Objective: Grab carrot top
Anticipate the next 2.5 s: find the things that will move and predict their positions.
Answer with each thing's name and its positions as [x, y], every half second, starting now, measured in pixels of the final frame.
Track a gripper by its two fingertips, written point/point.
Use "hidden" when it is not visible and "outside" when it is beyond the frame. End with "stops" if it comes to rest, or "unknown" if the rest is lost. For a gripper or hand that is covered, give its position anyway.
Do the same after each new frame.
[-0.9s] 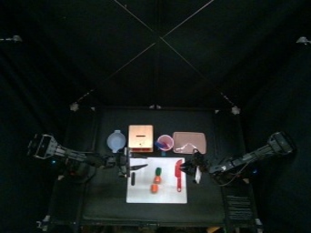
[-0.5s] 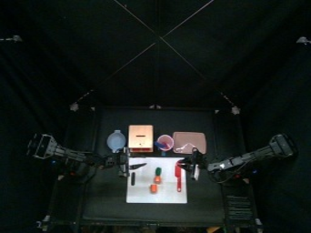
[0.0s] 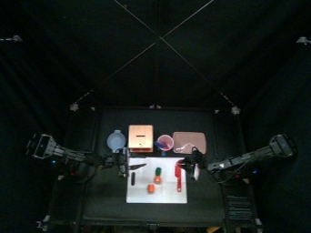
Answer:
left gripper: [146, 164]/[146, 157] [149, 166]/[150, 158] [152, 168]/[154, 159] [155, 170]/[158, 161] [154, 174]/[158, 165] [153, 178]/[158, 169]
right gripper: [177, 165]/[178, 162] [179, 166]/[179, 162] [180, 166]/[180, 162] [181, 166]/[181, 162] [183, 167]/[184, 163] [185, 168]/[186, 164]

